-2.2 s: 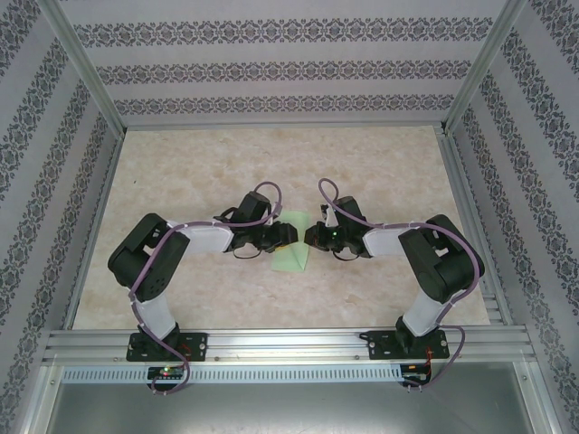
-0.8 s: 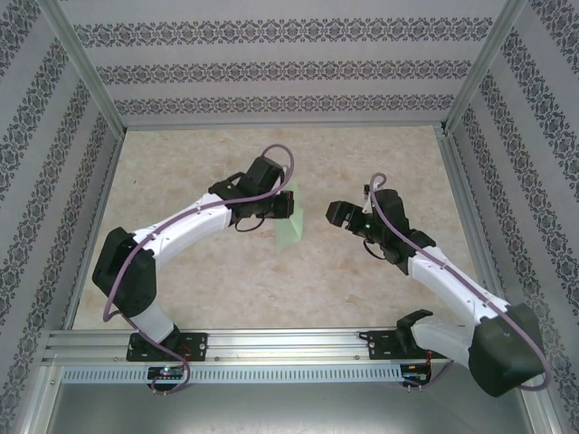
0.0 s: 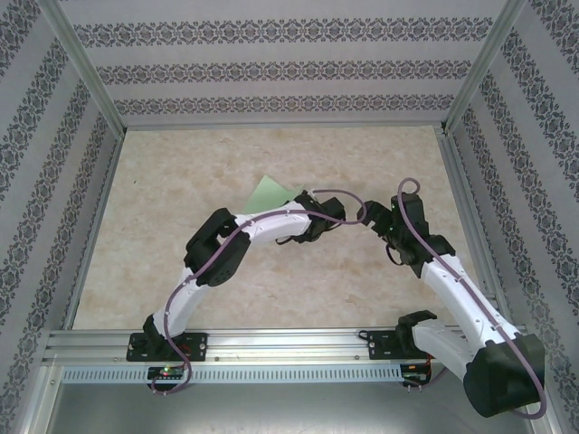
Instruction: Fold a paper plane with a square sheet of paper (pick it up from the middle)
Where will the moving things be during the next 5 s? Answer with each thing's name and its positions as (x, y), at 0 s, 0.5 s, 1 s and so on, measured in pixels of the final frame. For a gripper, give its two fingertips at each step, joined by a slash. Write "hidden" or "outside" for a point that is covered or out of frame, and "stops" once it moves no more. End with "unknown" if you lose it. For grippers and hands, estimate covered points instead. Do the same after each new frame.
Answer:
light green paper sheet: (275, 204) (278, 208) (287, 221) (288, 222) (288, 222) (288, 230) (292, 239) stops
robot's left gripper: (276, 215)/(277, 215) (282, 225)/(284, 227) (290, 226)/(306, 236) (247, 210)/(274, 210) (214, 228)/(241, 216) (215, 229)/(241, 217) (223, 230)/(245, 218) (274, 235)/(282, 231) (285, 246)/(290, 244) stops
robot's right gripper: (365, 211)/(389, 229) (367, 215)/(392, 233) (366, 213)/(392, 231) (327, 208)/(346, 216) (261, 215)/(272, 217) (257, 232)/(267, 233) (272, 254)/(284, 252) (302, 238)/(319, 244) (307, 241)/(323, 249) (302, 254)/(316, 261) (296, 260)/(308, 265)

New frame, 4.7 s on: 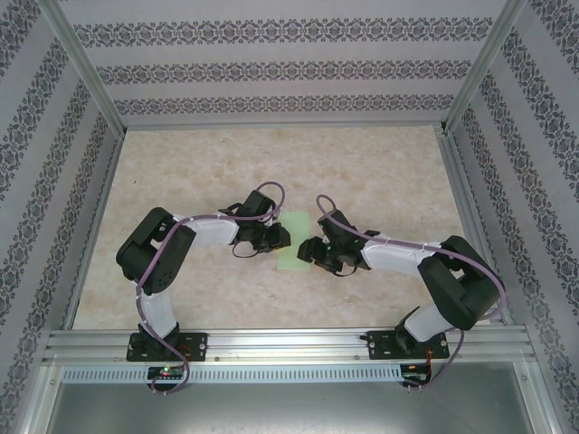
robot's right gripper: (300, 257)/(313, 263) (294, 258)/(306, 264) (291, 252)/(301, 258) (294, 249)/(303, 255) (303, 259)/(303, 260) (311, 270)/(311, 270) (309, 269)/(313, 271) (302, 261)/(303, 262) (294, 255)/(295, 256) stops

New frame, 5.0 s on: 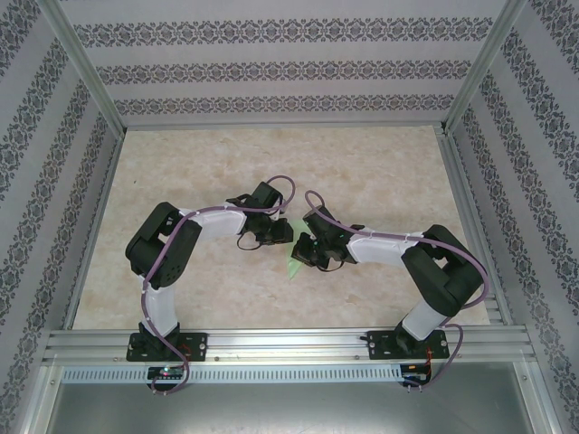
robot's left gripper: (286, 241)/(290, 241) (286, 241)/(290, 241) (286, 241)/(290, 241) (286, 241)/(290, 241) (285, 241)/(291, 240) (260, 223)/(267, 220) (263, 231)/(269, 228) (287, 246)/(288, 246) (288, 256)/(288, 256) stops

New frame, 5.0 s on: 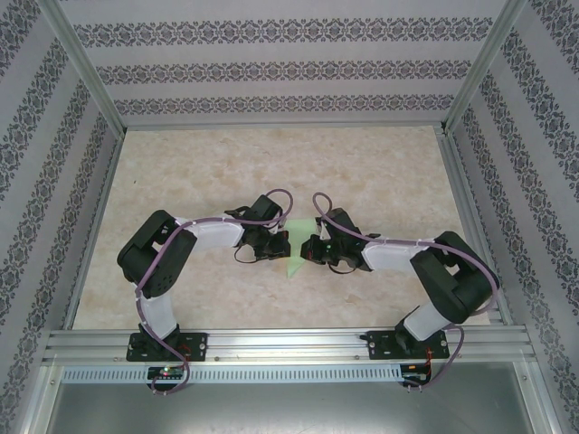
robot's right gripper: (301, 254)/(301, 254) (310, 250)/(311, 250) (303, 250)/(303, 250) (312, 243)/(312, 243) (310, 237)/(310, 237) (293, 265)/(293, 265) (291, 269)/(291, 269) (286, 274)/(286, 274) (294, 258)/(294, 258) (302, 255)/(302, 255) (302, 256)/(302, 256)

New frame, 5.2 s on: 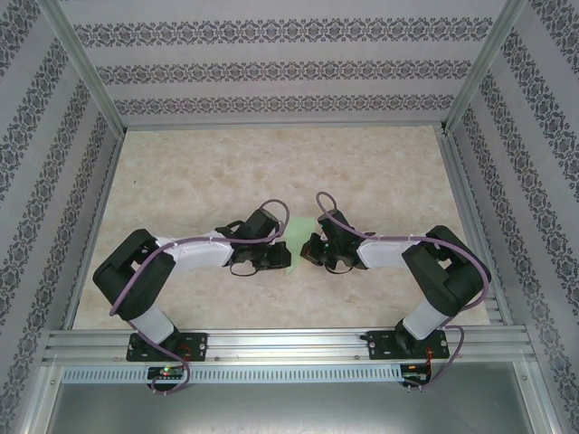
robot's left gripper: (287, 264)/(289, 263) (291, 269)/(291, 269) (288, 270)/(289, 270) (289, 270)/(289, 270) (288, 270)/(288, 270) (288, 270)/(288, 270) (288, 270)/(289, 270) (288, 270)/(289, 270) (283, 276)/(284, 276) (284, 265)/(284, 265) (287, 253)/(288, 253)
robot's right gripper: (302, 256)/(302, 256) (302, 256)/(302, 256) (301, 255)/(301, 255) (295, 260)/(295, 260) (296, 261)/(296, 261) (314, 245)/(314, 245) (302, 248)/(302, 248) (300, 251)/(300, 251) (298, 250)/(298, 250) (300, 249)/(300, 249) (311, 226)/(326, 235)

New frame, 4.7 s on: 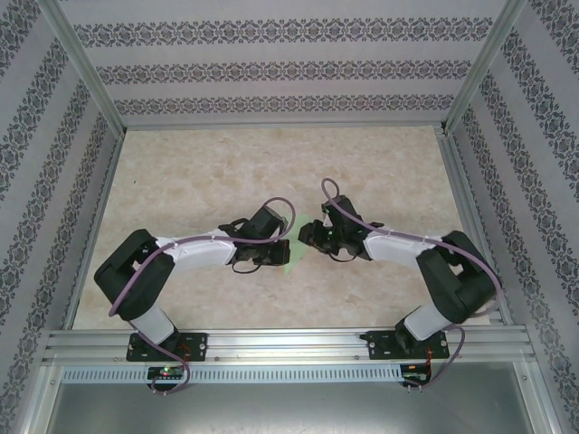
light green paper sheet: (292, 241) (294, 241) (294, 241) (294, 241) (294, 241) (294, 241) (294, 239) (294, 238) (296, 236) (306, 225) (308, 228)
robot's left gripper: (286, 259)/(287, 259) (284, 252)/(285, 252) (283, 252)/(283, 252) (282, 252)/(282, 252) (285, 250)/(286, 250) (281, 249)/(281, 249) (279, 251)/(279, 251) (279, 251)/(279, 250) (275, 251)/(277, 250) (256, 225)/(274, 222) (264, 237)/(282, 242)
robot's right gripper: (300, 238)/(307, 242) (313, 232)/(327, 240) (307, 239)/(318, 246) (303, 236)/(314, 243) (303, 237)/(314, 244) (302, 239)/(312, 246) (300, 238)/(309, 244) (293, 236)/(298, 239) (297, 241)/(297, 241) (308, 224)/(308, 224) (304, 236)/(304, 236)

